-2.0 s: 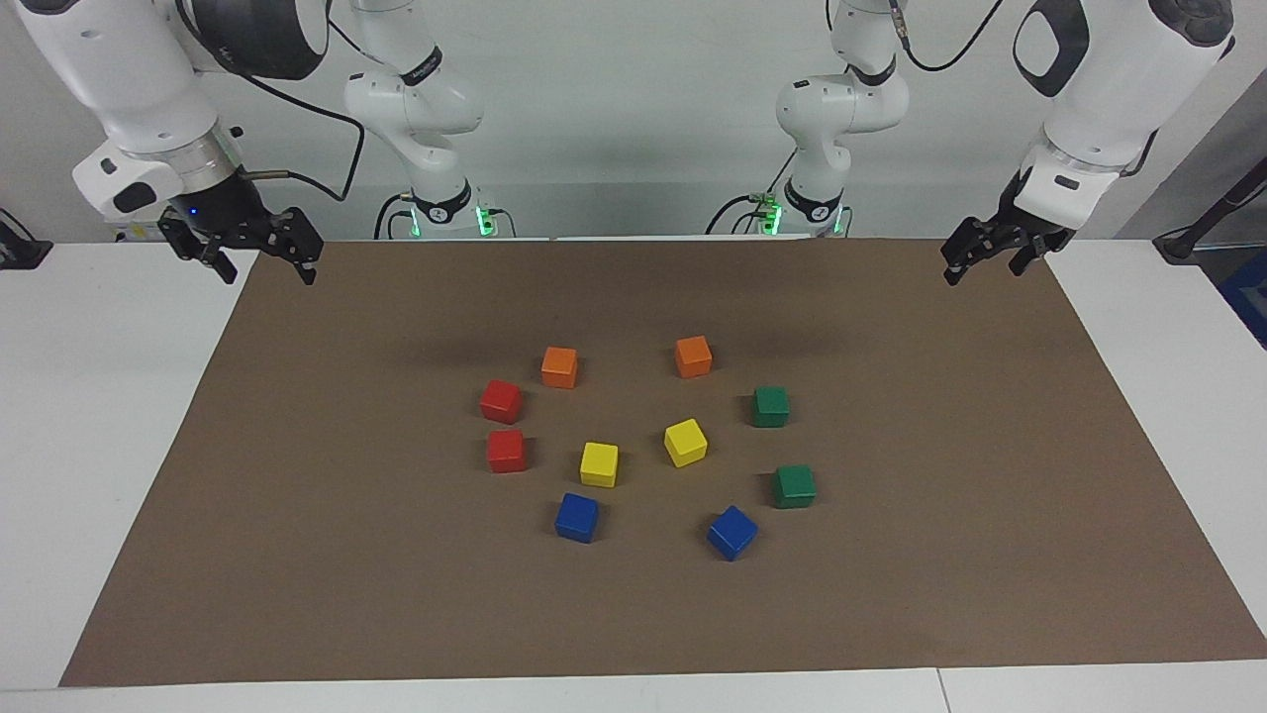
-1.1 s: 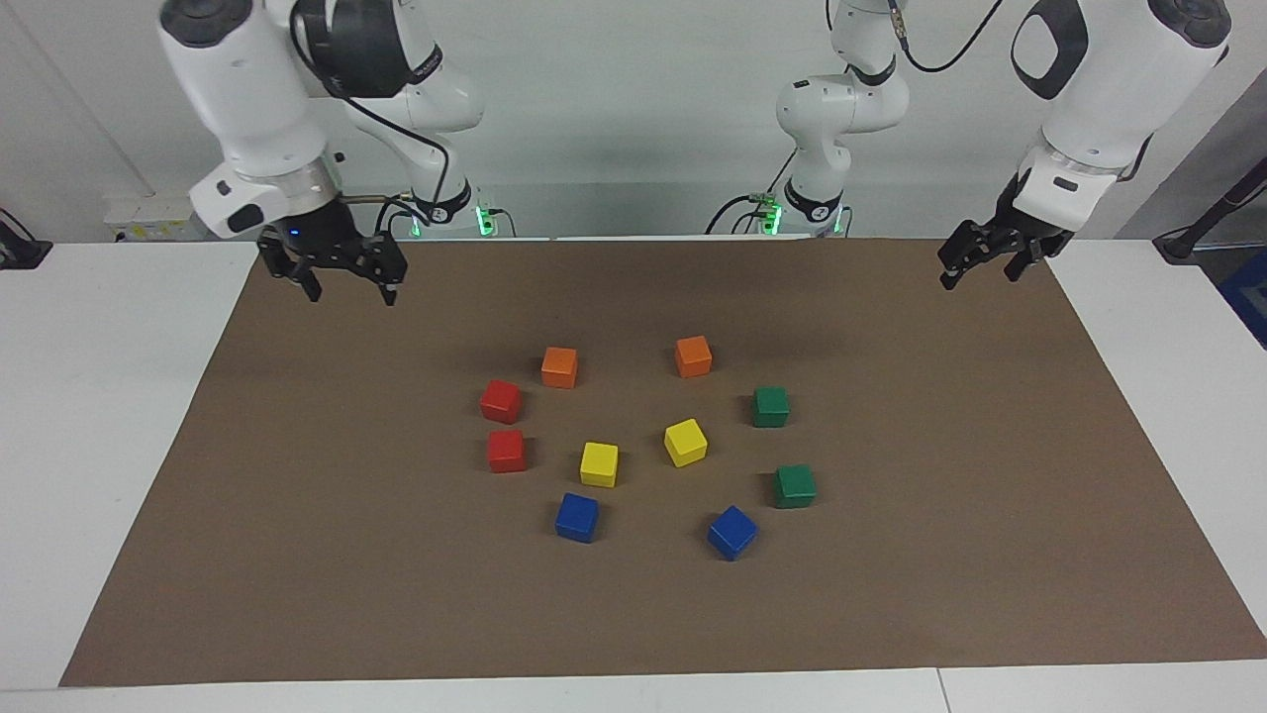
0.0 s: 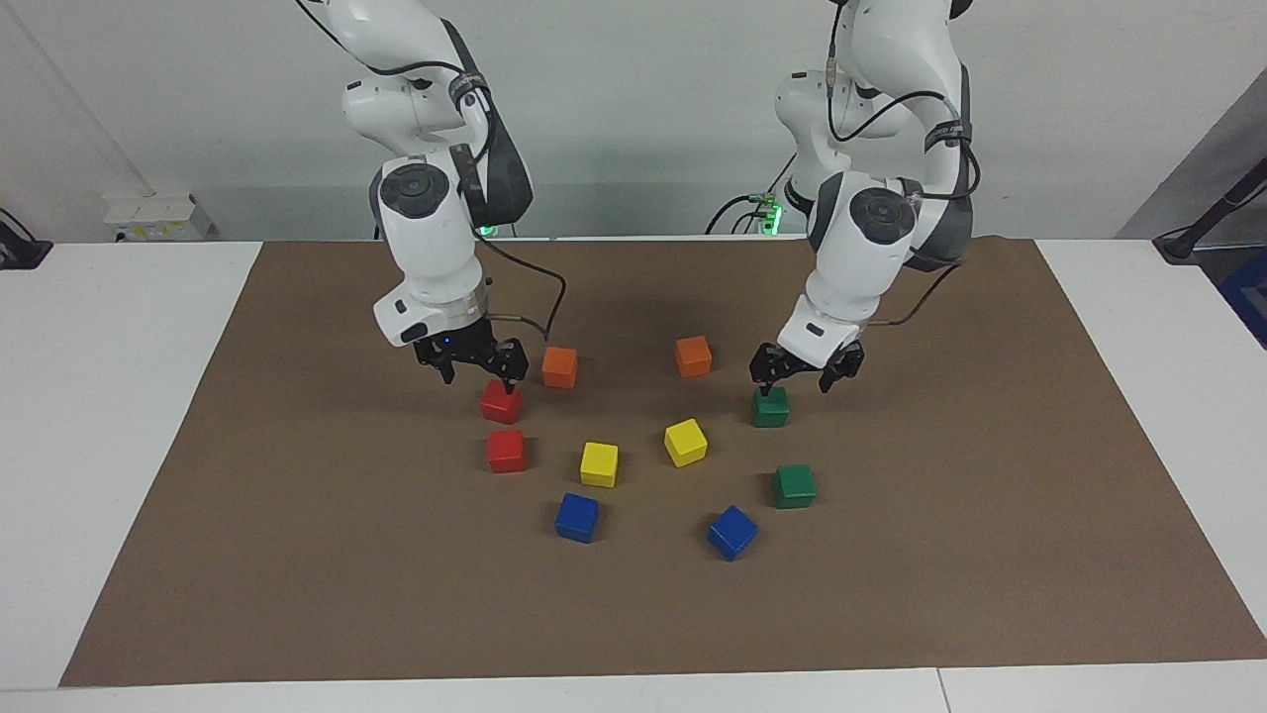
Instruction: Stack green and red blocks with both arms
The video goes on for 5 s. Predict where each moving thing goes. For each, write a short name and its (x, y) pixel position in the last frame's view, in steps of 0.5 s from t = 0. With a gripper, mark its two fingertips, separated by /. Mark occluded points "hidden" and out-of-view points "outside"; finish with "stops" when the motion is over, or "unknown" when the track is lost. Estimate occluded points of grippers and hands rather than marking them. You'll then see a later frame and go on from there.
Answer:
red block: (501, 402) (501, 402) (501, 402) (501, 402) (501, 402) (500, 403) (497, 404) (415, 414) (344, 432) stops
green block: (770, 406) (770, 406) (770, 406) (771, 407) (787, 416) (889, 420) (1002, 408) (1000, 416) stops
robot's left gripper: (766, 394)/(821, 390) (755, 406)/(806, 402) (736, 412)/(786, 407) (741, 414)/(784, 410) (766, 424)/(795, 420) (881, 431)/(910, 426) (984, 414)/(1014, 410) (983, 422)/(1012, 419) (986, 422)/(1022, 421) (966, 414)/(1028, 419) (820, 439)/(880, 442)
robot's right gripper: (452, 381)/(508, 391) (457, 385)/(511, 396) (461, 390)/(513, 401) (471, 390)/(523, 399) (472, 392)/(523, 401) (476, 400)/(525, 409) (485, 404)/(514, 409) (358, 418)/(393, 418) (332, 434)/(367, 433) stops

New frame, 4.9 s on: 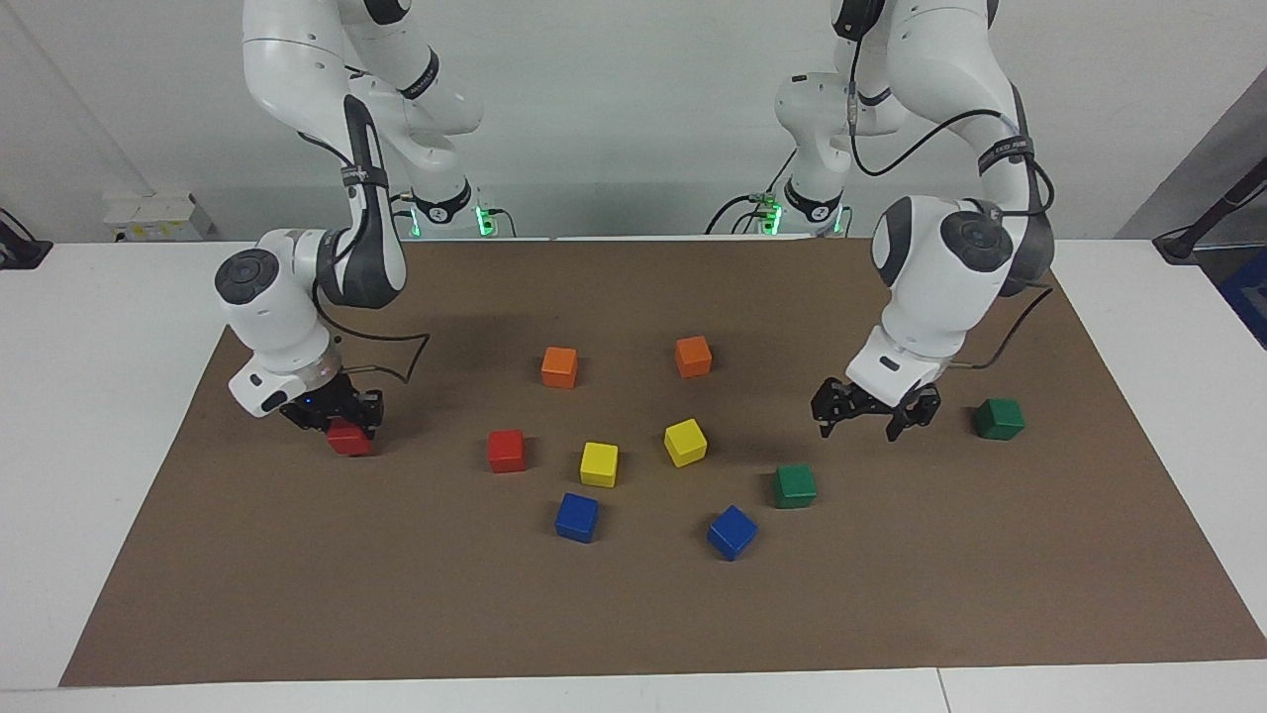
red block: (507, 452) (507, 452) (507, 452) (507, 452) (507, 452) (507, 452) (507, 452) (507, 452) (505, 451) (479, 446) (394, 438)
green block: (794, 485) (794, 485) (794, 485) (794, 485) (794, 486) (807, 486) (901, 461) (1024, 405) (1038, 399) (1028, 403) (1022, 406)
robot's left gripper: (834, 432)/(895, 434) (783, 484)/(840, 485) (783, 492)/(839, 493) (773, 496)/(826, 495) (780, 494)/(820, 494) (782, 496)/(814, 494) (894, 470)/(927, 465) (1013, 403)/(1049, 407) (1020, 401)/(1055, 407) (1012, 406)/(1046, 411) (1008, 407)/(1041, 412)
robot's right gripper: (336, 438)/(369, 436) (334, 441)/(366, 440) (319, 438)/(372, 437) (312, 399)/(378, 397) (434, 405)/(497, 408) (463, 438)/(523, 441) (470, 452)/(528, 453) (478, 450)/(534, 447) (481, 452)/(526, 449) (469, 444)/(503, 443) (370, 434)/(408, 431)

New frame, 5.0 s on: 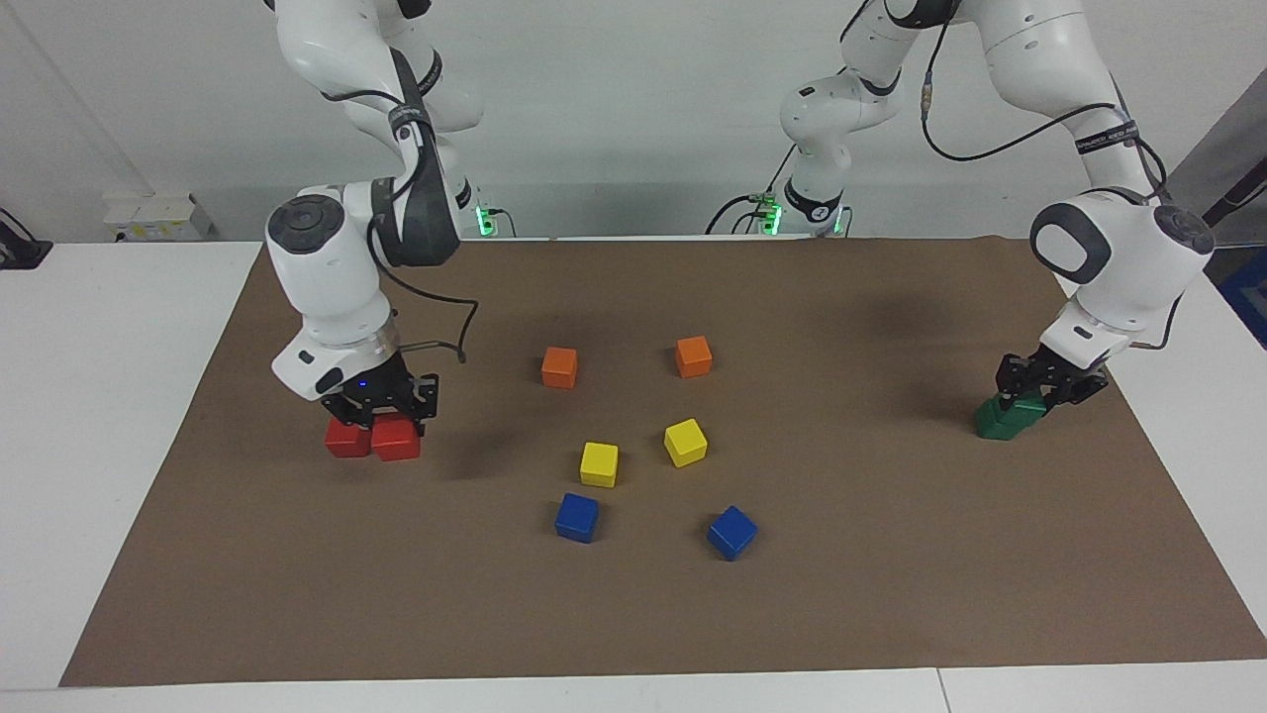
red block: (394, 438) (342, 429) stops
robot's left gripper: (1008, 407)/(1041, 412) (1006, 410)/(1041, 415) (998, 404)/(1055, 413) (1013, 395)/(1074, 406) (1032, 353)/(1093, 357) (996, 310)/(1055, 307) (991, 293)/(1049, 289) (985, 279)/(1044, 275) stops
robot's right gripper: (370, 434)/(408, 431) (319, 429)/(356, 426) (330, 425)/(365, 421) (328, 423)/(363, 421) (314, 424)/(349, 424) (320, 425)/(354, 425) (323, 422)/(357, 422) (324, 421)/(358, 421) (314, 419)/(364, 418) (307, 418)/(365, 417) (317, 385)/(380, 385)

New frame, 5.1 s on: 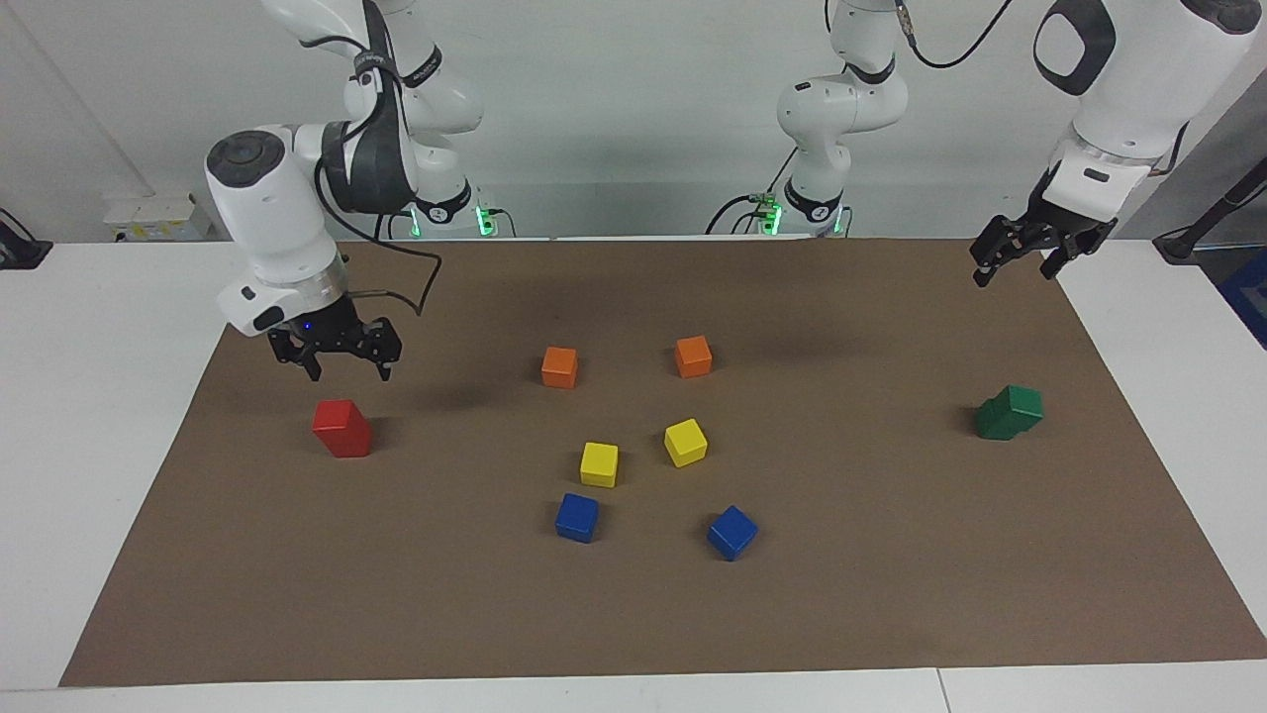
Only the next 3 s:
robot's right gripper: (319, 375)/(384, 375) (304, 282)/(373, 283) (291, 273)/(362, 274) (281, 278)/(352, 279) stops

